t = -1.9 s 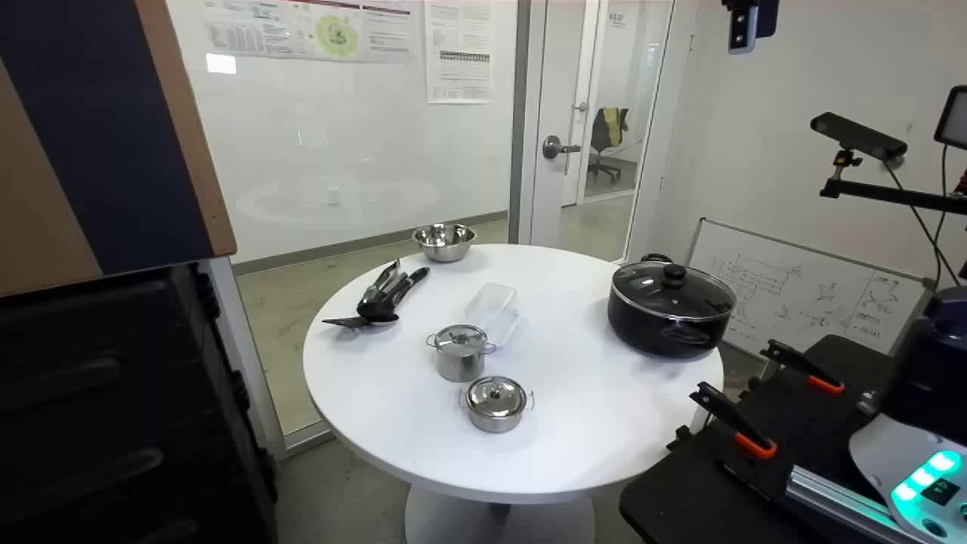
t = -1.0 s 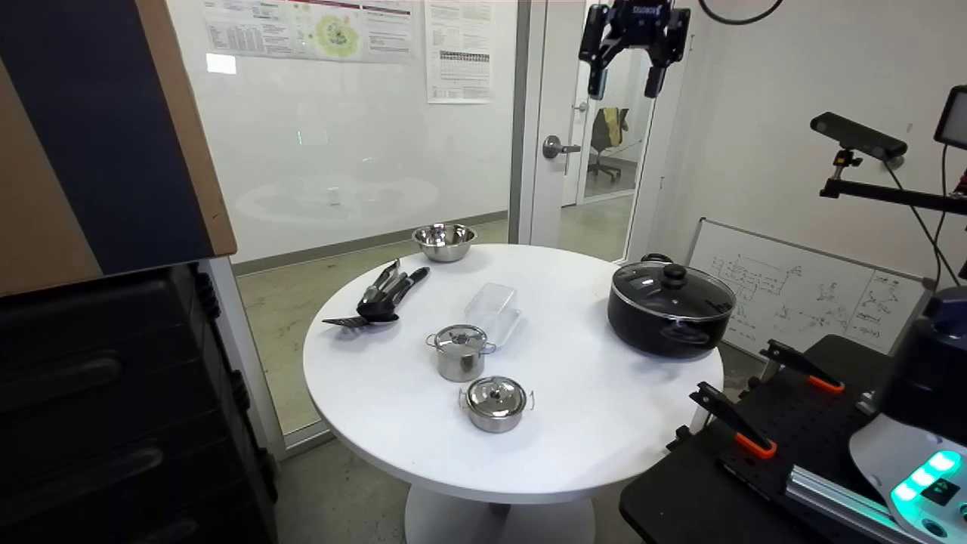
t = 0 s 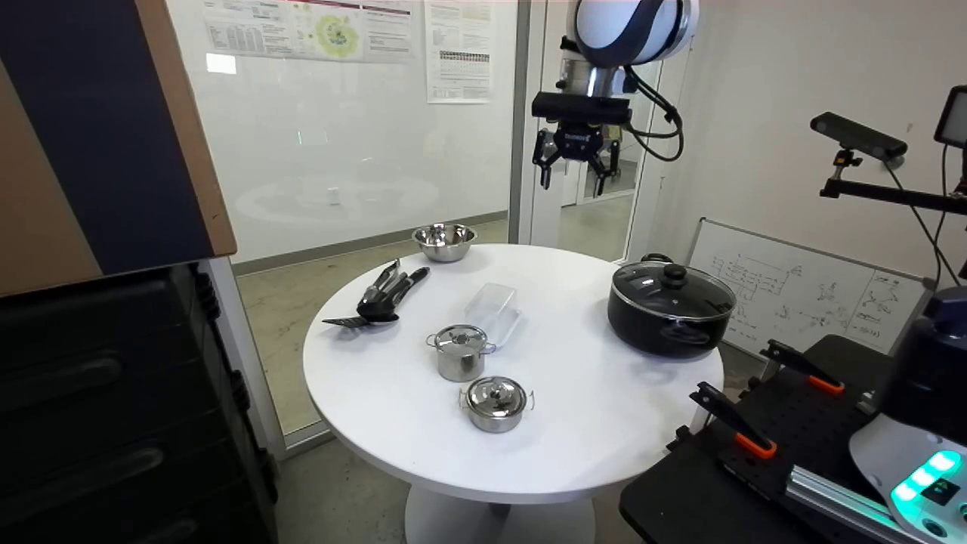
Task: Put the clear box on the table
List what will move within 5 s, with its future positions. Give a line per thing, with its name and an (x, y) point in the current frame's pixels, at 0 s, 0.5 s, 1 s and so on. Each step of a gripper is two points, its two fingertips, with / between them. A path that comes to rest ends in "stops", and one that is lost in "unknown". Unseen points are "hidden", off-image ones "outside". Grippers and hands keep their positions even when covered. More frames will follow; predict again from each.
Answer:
gripper: (593, 197)/(548, 189) (591, 204)/(547, 197) (584, 233)/(540, 229) (554, 257)/(514, 250) (543, 256)/(504, 250) (543, 255)/(504, 249) (520, 243)/(482, 237) (505, 256)/(466, 254) (499, 266)/(460, 266) (502, 273)/(463, 274) (513, 280)/(474, 281)

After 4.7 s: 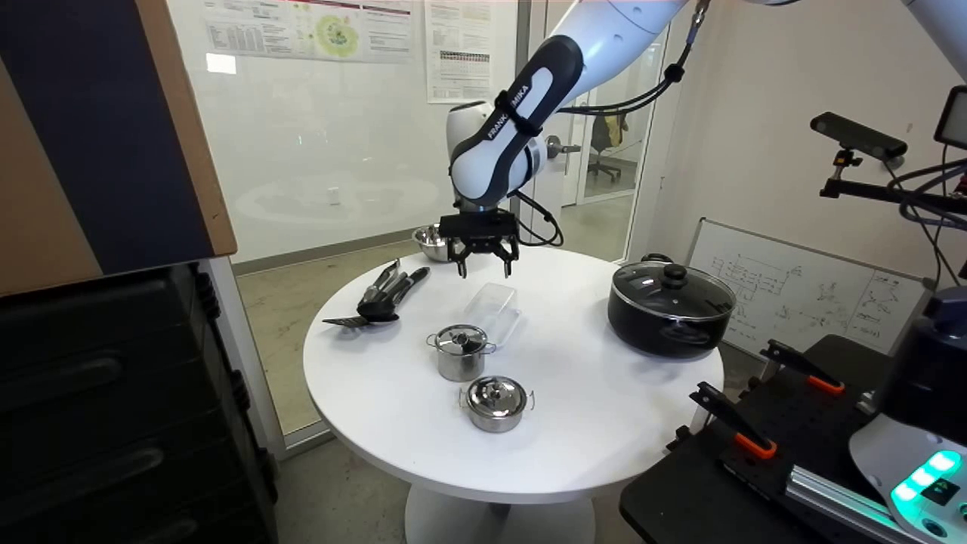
gripper: (506, 276)/(467, 277) (514, 280)/(474, 281) (511, 284)/(472, 283) (511, 293)/(472, 290) (512, 298)/(474, 295) stops

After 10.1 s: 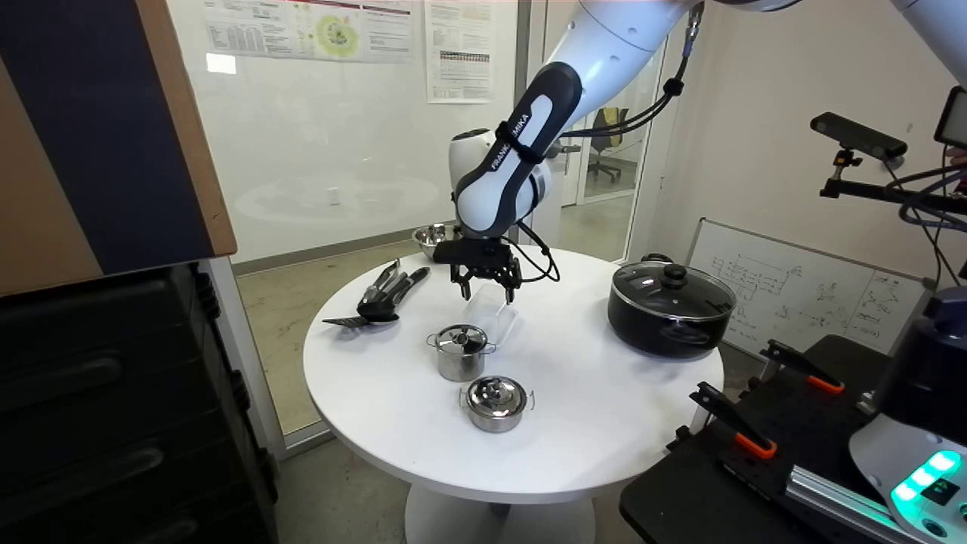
clear plastic box: (483, 311) (483, 311) (483, 311) (483, 311) (486, 313) (489, 316) (486, 309) (483, 303) (494, 305) (544, 333) (594, 361)
gripper: (508, 302)/(470, 298) (508, 303)/(470, 300) (508, 304)/(470, 300) (509, 304)/(471, 301) (511, 306)/(472, 303) (513, 310)/(475, 307) (510, 308)/(476, 305) (505, 302)/(471, 298) (507, 293)/(469, 293) (551, 305)/(511, 316) (612, 338)/(574, 357)

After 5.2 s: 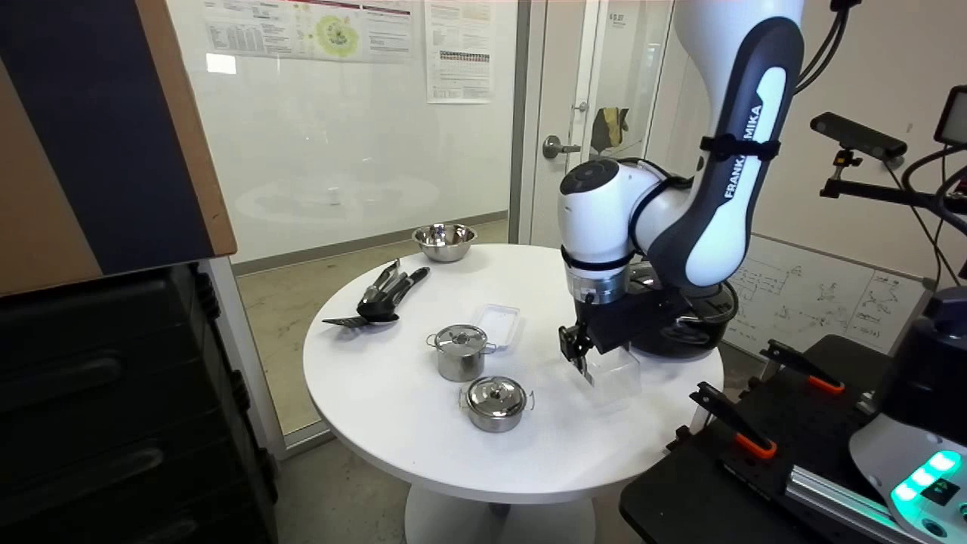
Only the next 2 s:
clear plastic box: (610, 372) (596, 374) (588, 375) stops
gripper: (621, 348)/(582, 367) (612, 358)/(572, 372) (610, 366)/(563, 375) (597, 338)/(550, 340) (577, 321)/(529, 317)

